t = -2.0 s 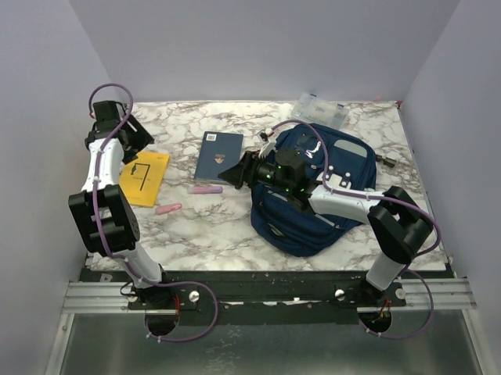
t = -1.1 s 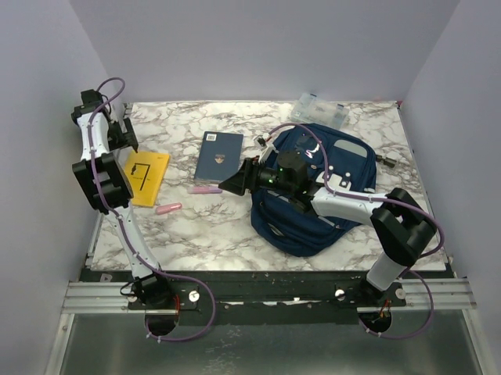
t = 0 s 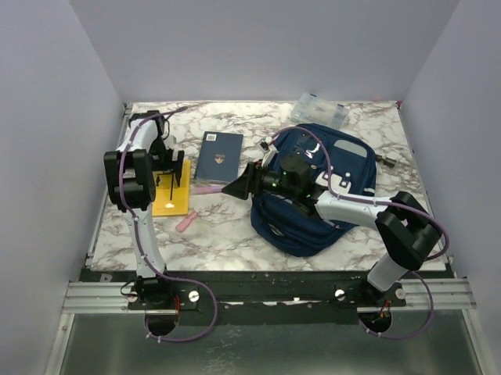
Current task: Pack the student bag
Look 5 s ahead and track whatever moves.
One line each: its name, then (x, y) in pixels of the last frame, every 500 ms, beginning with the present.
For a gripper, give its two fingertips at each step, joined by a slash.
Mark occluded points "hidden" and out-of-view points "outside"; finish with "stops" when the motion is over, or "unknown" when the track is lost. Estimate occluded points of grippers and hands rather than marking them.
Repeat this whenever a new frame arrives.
yellow book: (171, 187) (177, 194) (178, 195) (179, 194) (180, 193) (183, 193) (188, 192) (199, 179) (239, 160) (278, 149) (272, 146)
pink highlighter: (186, 222) (189, 226) (189, 227) (189, 227) (189, 227) (190, 227) (191, 229) stops
purple highlighter: (207, 190) (210, 192) (210, 192) hidden hidden hidden hidden hidden hidden (224, 188) hidden
robot's left gripper: (154, 187)/(178, 186) (165, 192)/(190, 189) (149, 202)/(166, 183) (158, 204)/(171, 182) (162, 209)/(174, 187) (167, 210)/(180, 188) (172, 211)/(184, 189) (179, 213)/(192, 192) (203, 181)/(215, 175) (243, 196)/(246, 205) (257, 172)/(259, 174)
robot's right gripper: (222, 190)/(231, 187) (219, 189)/(230, 189) (201, 203)/(212, 205) (199, 207)/(211, 210) (196, 206)/(208, 209) (202, 207)/(211, 209) (200, 204)/(206, 206) (201, 206)/(202, 206) (256, 167)/(257, 167) (286, 177)/(286, 178) (273, 170)/(272, 171)

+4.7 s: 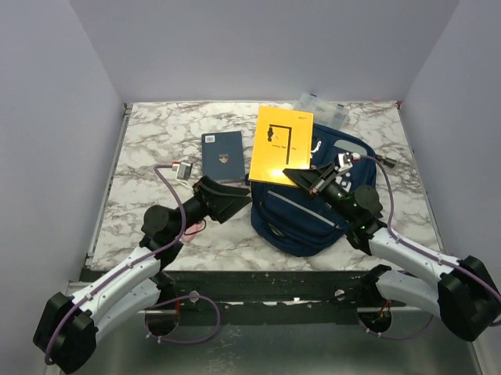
yellow book: (281, 146) (268, 145) (266, 141) (270, 162) (270, 169) (272, 165) (250, 167) (207, 175) (211, 190) (216, 192) (220, 193)
robot's left gripper: (248, 189)/(251, 195) (260, 165)/(262, 167) (255, 163)/(255, 163) (255, 181)/(255, 181) (257, 182)/(256, 182) (262, 177)/(262, 176) (238, 177)/(239, 177) (200, 191)/(202, 190) (204, 201)/(206, 200) (209, 201)/(211, 200) (211, 202)/(212, 201)
robot's right gripper: (284, 170)/(284, 171) (269, 173)/(268, 174) (261, 166)/(262, 171) (275, 160)/(276, 160) (274, 163)/(273, 164) (279, 158)/(279, 159) (287, 168)/(298, 168) (283, 213)/(299, 204) (277, 230)/(289, 222) (279, 231)/(288, 224) (292, 197)/(292, 197)

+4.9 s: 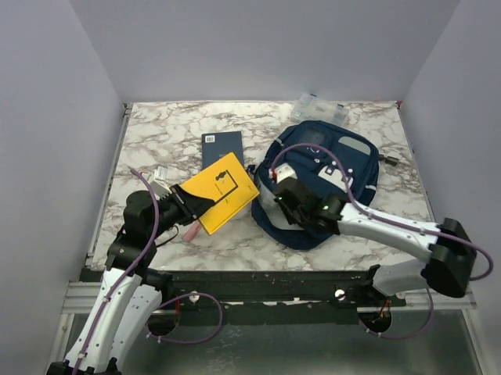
yellow book: (219, 193) (225, 191) (263, 200) hidden hidden hidden hidden hidden (307, 181) hidden hidden
robot's left gripper: (211, 201)/(213, 200) (217, 200)/(218, 199) (252, 206)/(253, 204) (311, 177)/(312, 175) (311, 180)/(315, 170) (305, 187)/(312, 177) (299, 192)/(308, 182) (292, 199)/(300, 190) (272, 209)/(281, 204) (229, 200)/(241, 197) (217, 203)/(230, 197)
robot's right gripper: (289, 208)/(289, 208) (298, 177)/(298, 177) (295, 178)/(295, 178) (296, 180)/(296, 180) (300, 178)/(300, 178) (301, 176)/(301, 176) (302, 175)/(302, 175) (302, 175)/(302, 175) (301, 184)/(303, 184) (281, 234)/(296, 231) (256, 192)/(279, 186)

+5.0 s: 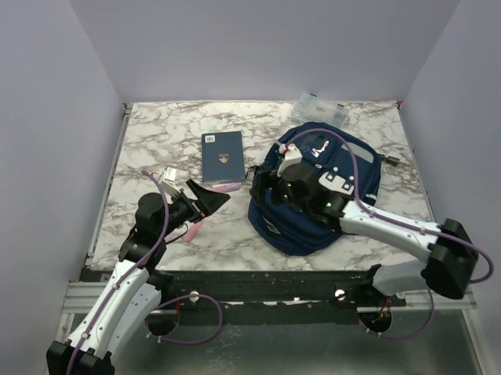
dark blue book: (223, 157) (223, 157) (223, 157) (223, 157) (218, 158) (216, 160) (216, 162) (216, 162) (216, 163) (217, 173) (209, 206)
pink highlighter: (192, 230) (192, 230) (192, 230) (192, 230) (192, 230) (192, 230) (192, 230) (192, 230) (192, 230) (192, 230) (197, 242)
purple highlighter: (224, 188) (224, 188) (224, 188) (224, 188) (223, 189) (222, 192) (220, 195) (220, 195) (219, 196) (209, 209) (208, 231)
robot's left gripper: (215, 203)/(229, 195) (204, 203)/(215, 185) (191, 168)/(208, 152) (199, 174)/(217, 159) (198, 179)/(212, 160) (188, 165)/(204, 146) (186, 166)/(202, 148) (189, 164)/(204, 147) stops
robot's right gripper: (251, 189)/(274, 183) (234, 156)/(253, 155) (231, 157)/(245, 158) (231, 162)/(241, 162) (233, 164)/(236, 164) (233, 176)/(235, 175) (241, 191)/(246, 189) (222, 156)/(242, 153) (218, 147)/(237, 140) (225, 162)/(237, 157) (223, 199)/(237, 193)

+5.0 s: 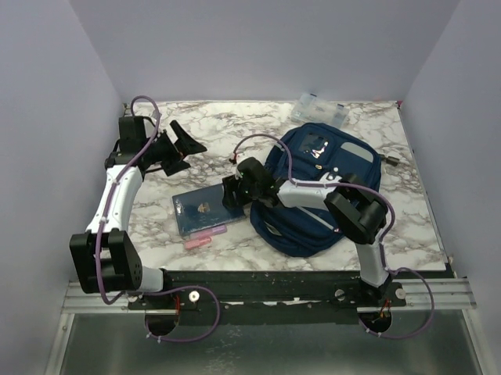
dark blue book: (208, 209) (209, 209) (205, 210) (205, 208) (206, 205) (207, 202) (205, 199) (207, 199) (208, 199) (209, 194) (210, 190)
pink highlighter: (197, 243) (197, 243) (197, 243) hidden hidden hidden (238, 236) stops
purple highlighter: (208, 233) (208, 234) hidden hidden hidden hidden hidden hidden (247, 220) stops
robot's left gripper: (190, 163)/(205, 148) (191, 209)/(206, 196) (160, 203)/(182, 188) (151, 212)/(175, 196) (171, 220)/(189, 203) (185, 226)/(198, 207) (194, 229)/(202, 206) (172, 213)/(185, 190) (177, 215)/(190, 194) (178, 206)/(191, 187) (182, 197)/(194, 179)
robot's right gripper: (225, 202)/(238, 196) (227, 211)/(243, 204) (197, 246)/(208, 230) (178, 251)/(185, 239) (202, 241)/(209, 231) (224, 232)/(232, 225) (222, 229)/(240, 216) (223, 189)/(240, 184) (223, 192)/(234, 190) (222, 189)/(232, 188) (218, 189)/(232, 186)

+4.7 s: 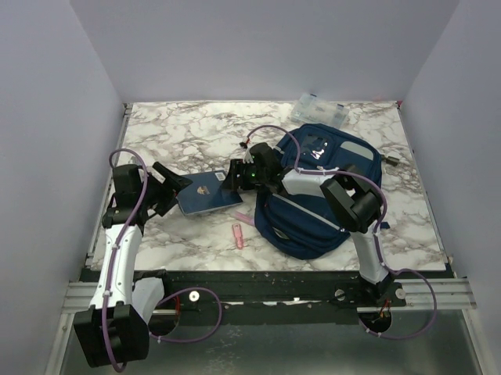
dark blue book: (209, 192) (211, 189) (213, 186) (213, 185) (206, 183) (200, 181) (201, 178) (207, 179) (235, 182) (263, 182) (246, 182)
robot's left gripper: (179, 198)/(192, 180) (183, 198)/(195, 180) (189, 177)/(202, 161) (219, 173)/(231, 157) (213, 169)/(228, 156) (182, 196)/(193, 175) (186, 200)/(192, 178) (195, 196)/(202, 179) (226, 204)/(235, 187) (264, 204)/(275, 188) (272, 205)/(283, 189)
robot's right gripper: (220, 189)/(231, 188) (219, 192)/(233, 187) (220, 190)/(232, 193) (214, 194)/(225, 197) (221, 189)/(229, 195) (208, 170)/(224, 168) (210, 178)/(226, 174) (215, 181)/(226, 178) (225, 163)/(237, 161) (281, 176)/(299, 177) (287, 183)/(302, 188)

